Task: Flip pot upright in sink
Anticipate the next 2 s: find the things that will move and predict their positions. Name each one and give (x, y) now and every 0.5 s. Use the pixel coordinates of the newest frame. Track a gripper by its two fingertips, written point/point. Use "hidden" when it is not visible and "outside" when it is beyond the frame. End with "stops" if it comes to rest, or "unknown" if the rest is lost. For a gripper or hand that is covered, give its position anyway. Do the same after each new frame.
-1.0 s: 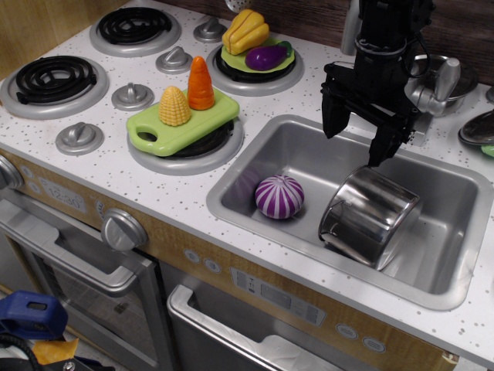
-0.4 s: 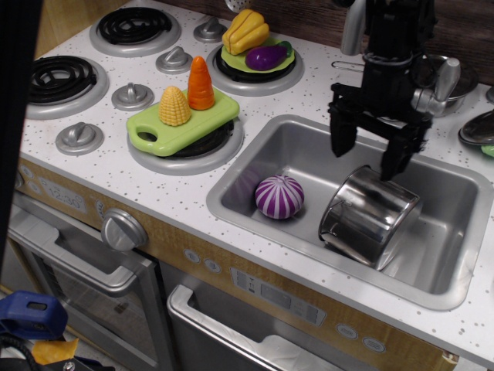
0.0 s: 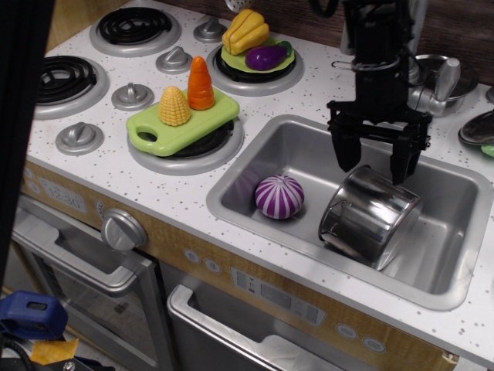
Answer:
stainless steel pot: (370, 218) (374, 222) (379, 222) (344, 206) (342, 201)
black robot gripper: (348, 170)/(398, 183) (351, 192)/(416, 203) (363, 191)/(415, 199) (369, 193)/(390, 197) (381, 195)/(394, 201)

